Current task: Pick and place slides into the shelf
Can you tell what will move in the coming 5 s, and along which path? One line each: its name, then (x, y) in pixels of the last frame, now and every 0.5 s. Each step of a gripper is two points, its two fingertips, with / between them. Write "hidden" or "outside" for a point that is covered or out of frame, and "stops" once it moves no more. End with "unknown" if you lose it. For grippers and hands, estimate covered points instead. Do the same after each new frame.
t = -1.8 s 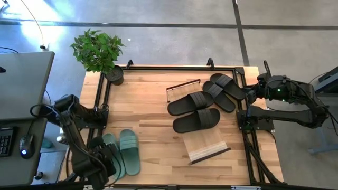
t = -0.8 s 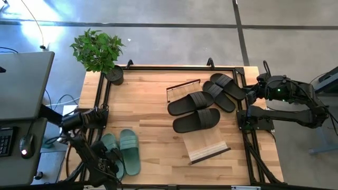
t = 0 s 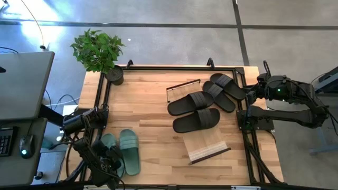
teal slide sandal: (112, 156) (120, 163) (133, 165) (149, 164) (145, 140) (147, 128) (152, 123) (155, 122) (157, 119) (160, 118) (165, 116)
teal slide sandal: (130, 152) (137, 154) (140, 154) stops
robot's left gripper: (106, 147)/(108, 150) (115, 152)/(115, 153) (122, 157)/(122, 158) (150, 146)/(150, 146) (146, 125)/(146, 125) (149, 114)/(149, 114) (159, 112)/(159, 112) (162, 113)/(162, 113) (164, 111)/(164, 111) (165, 109)/(164, 113) (162, 106)/(160, 112)

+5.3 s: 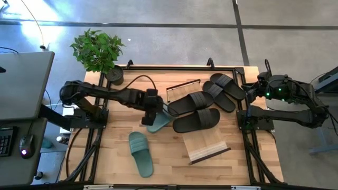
teal slide sandal: (165, 116) (165, 116) (165, 116) (165, 116) (167, 114) (172, 111) stops
robot's left gripper: (157, 106)/(156, 113) (145, 131)/(145, 134) (150, 139)/(150, 139) (149, 133)/(149, 133) (149, 129)/(149, 129) (150, 122)/(150, 122) (150, 120)/(150, 120) (145, 129)/(145, 129) (149, 141)/(149, 141) (150, 141)/(150, 141) (145, 147)/(145, 148)

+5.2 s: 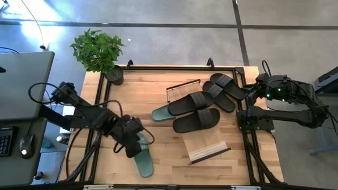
teal slide sandal: (140, 154) (140, 154) (140, 154) (141, 154) (141, 154) (142, 155) (144, 156) (139, 159) (134, 162) (142, 170) (160, 160)
robot's left gripper: (140, 139)/(140, 140) (138, 145)/(138, 146) (137, 148)/(139, 152) (140, 147)/(143, 157) (136, 143)/(138, 151) (139, 145)/(139, 146) (143, 143)/(143, 143) (140, 136)/(140, 137) (132, 134)/(132, 134) (146, 154)/(146, 154) (172, 147)/(172, 147)

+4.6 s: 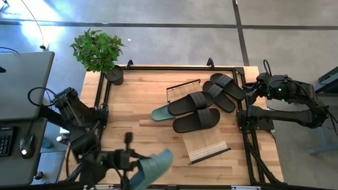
teal slide sandal: (147, 174) (163, 156) (147, 149) (139, 141) (146, 136) (157, 134) (163, 131) (165, 129) stops
robot's left gripper: (153, 159)/(153, 159) (173, 143)/(173, 143) (151, 133)/(151, 133) (146, 128)/(146, 128) (154, 129)/(154, 129) (166, 129)/(166, 129) (173, 124)/(173, 124) (173, 123)/(172, 125) (171, 120)/(168, 124) (163, 116)/(160, 121) (143, 117)/(144, 122)

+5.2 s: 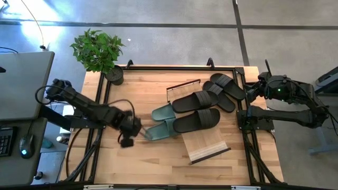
teal slide sandal: (166, 129) (166, 129) (167, 128) (171, 126) (174, 124) (177, 124) (179, 124) (181, 123) stops
robot's left gripper: (133, 133)/(133, 134) (139, 144)/(139, 144) (147, 142)/(147, 142) (153, 135)/(153, 135) (158, 133)/(158, 133) (160, 137)/(160, 137) (150, 132)/(150, 132) (160, 131)/(160, 131) (152, 128)/(152, 128) (151, 119)/(151, 119) (156, 118)/(156, 118)

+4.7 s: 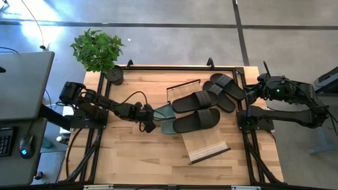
teal slide sandal: (173, 110) (175, 110) (180, 108) stops
robot's left gripper: (151, 118)/(151, 118) (157, 116)/(157, 116) (160, 113)/(160, 113) (161, 111)/(161, 111) (154, 130)/(154, 130) (159, 131)/(159, 131) (160, 130)/(160, 130) (164, 130)/(164, 130) (164, 131)/(164, 131) (160, 127)/(160, 127) (159, 113)/(159, 113)

